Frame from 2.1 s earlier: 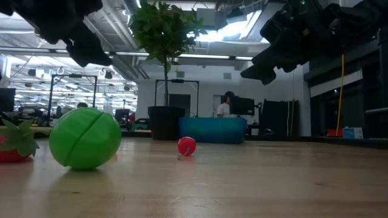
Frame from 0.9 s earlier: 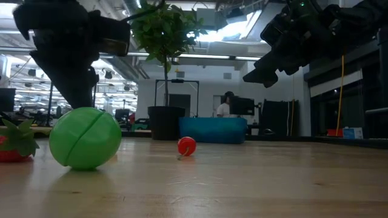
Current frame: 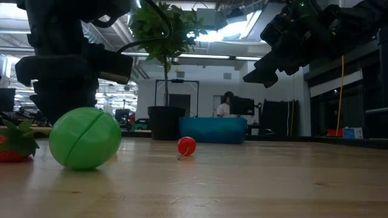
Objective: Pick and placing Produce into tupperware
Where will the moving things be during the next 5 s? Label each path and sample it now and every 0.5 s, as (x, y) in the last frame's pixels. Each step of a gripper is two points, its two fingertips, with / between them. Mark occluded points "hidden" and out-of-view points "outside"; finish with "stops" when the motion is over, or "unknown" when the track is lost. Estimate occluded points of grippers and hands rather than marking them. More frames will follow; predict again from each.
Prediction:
yellow toy banana: hidden hidden hidden hidden (130, 84) (125, 36) (118, 8) (115, 4) (146, 18) (152, 20) (214, 41)
robot's left gripper: (83, 152)/(80, 157) (86, 155)/(85, 159) (88, 160)/(88, 161) (94, 155)/(93, 155) (122, 107)/(122, 107) (126, 38)/(126, 38) (122, 1)/(122, 1) outside (149, 21)/(149, 21) (156, 24)/(156, 23) (215, 45)/(215, 45)
robot's right gripper: (255, 66)/(244, 79) (255, 66)/(244, 79) (256, 67)/(245, 81) (251, 59)/(240, 72) (273, 44)/(258, 58) (307, 37)/(285, 51) (358, 11)/(318, 31) outside/(335, 25) outside/(338, 23) stops

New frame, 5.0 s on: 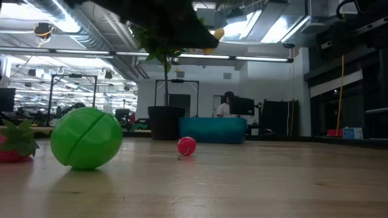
yellow toy banana: (214, 41) (222, 57) (216, 77) (210, 89) (211, 94) (222, 101) (222, 109) (218, 115) (216, 116) (216, 117) hidden
robot's left gripper: (215, 45)/(215, 45) (223, 60)/(223, 60) (217, 81)/(217, 81) (211, 93)/(211, 93) (209, 96)/(209, 96) (219, 104)/(219, 104) (219, 114)/(219, 114) (211, 122)/(211, 122) (210, 122)/(211, 123) (209, 121)/(213, 123) (209, 119)/(215, 123)
robot's right gripper: outside/(338, 24) outside/(338, 26) outside/(338, 26) outside/(340, 31) (377, 17)/(331, 40) (377, 17)/(331, 41) (380, 28)/(334, 51) (380, 28)/(334, 51) stops

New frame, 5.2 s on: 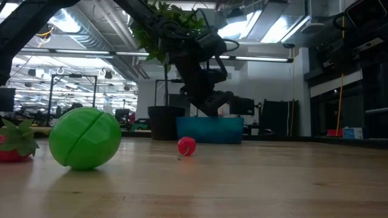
robot's left gripper: (211, 116)/(216, 119) (216, 106)/(221, 108) (216, 109)/(220, 111) (221, 99)/(224, 100) (208, 75)/(208, 75) (169, 56)/(168, 55) (126, 35)/(126, 35) (115, 28)/(111, 26) (127, 40)/(123, 34) (135, 72)/(127, 59) (134, 62)/(122, 48)
robot's right gripper: (381, 31)/(335, 54) (381, 32)/(335, 55) (381, 32)/(336, 55) (381, 31)/(335, 55) (383, 26)/(336, 51) (379, 14)/(332, 37) (360, 23)/(320, 43) (361, 19)/(321, 40) (360, 18)/(321, 40) (359, 12)/(320, 35) (359, 10)/(320, 35)

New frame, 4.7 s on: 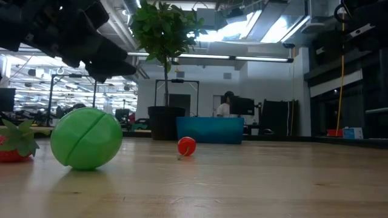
pink toy peach: hidden hidden hidden hidden hidden hidden hidden hidden (34, 128) (58, 99) (92, 43)
robot's left gripper: (135, 71)/(126, 57) (117, 57)/(104, 41) (81, 68)/(57, 50) (34, 102)/outside (29, 128)/outside (26, 151)/outside (31, 152)/outside (20, 156)/outside (15, 153)/(0, 156) (52, 114)/(47, 114) (103, 48)/(101, 47)

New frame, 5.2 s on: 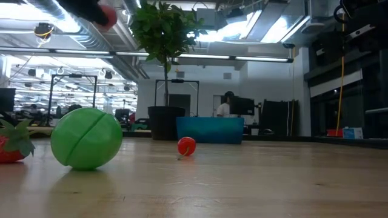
pink toy peach: (104, 18) (105, 12) (110, 16) (120, 23) (145, 46) (172, 63) (198, 80) hidden hidden hidden hidden
robot's left gripper: (108, 27)/(106, 25) (114, 13)/(110, 8) (116, 21)/(112, 16) (124, 25)/(120, 21) (150, 54)/(150, 52) (173, 58)/(173, 56) (204, 86)/(206, 86) (211, 96)/(214, 95) (220, 95)/(223, 95) (228, 105)/(230, 105) (227, 110)/(229, 110)

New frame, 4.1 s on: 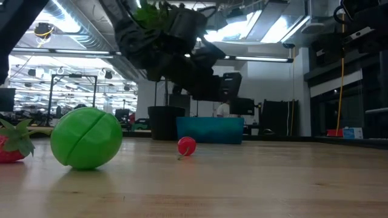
robot's left gripper: (222, 98)/(225, 99) (230, 104)/(232, 104) (225, 110)/(227, 110) (213, 117)/(215, 118) (211, 118)/(213, 119) (209, 117)/(215, 119) (213, 112)/(219, 114) (212, 93)/(217, 95) (198, 69)/(202, 69) (160, 43)/(160, 40) (122, 24)/(119, 21)
robot's right gripper: (359, 16)/(320, 38) (359, 16)/(320, 39) (360, 17)/(320, 40) (360, 17)/(320, 40) (360, 16)/(320, 40) (360, 16)/(320, 40) (360, 16)/(320, 40) (360, 18)/(321, 41) (356, 12)/(317, 36) (342, 14)/(307, 39) (329, 16)/(297, 41)

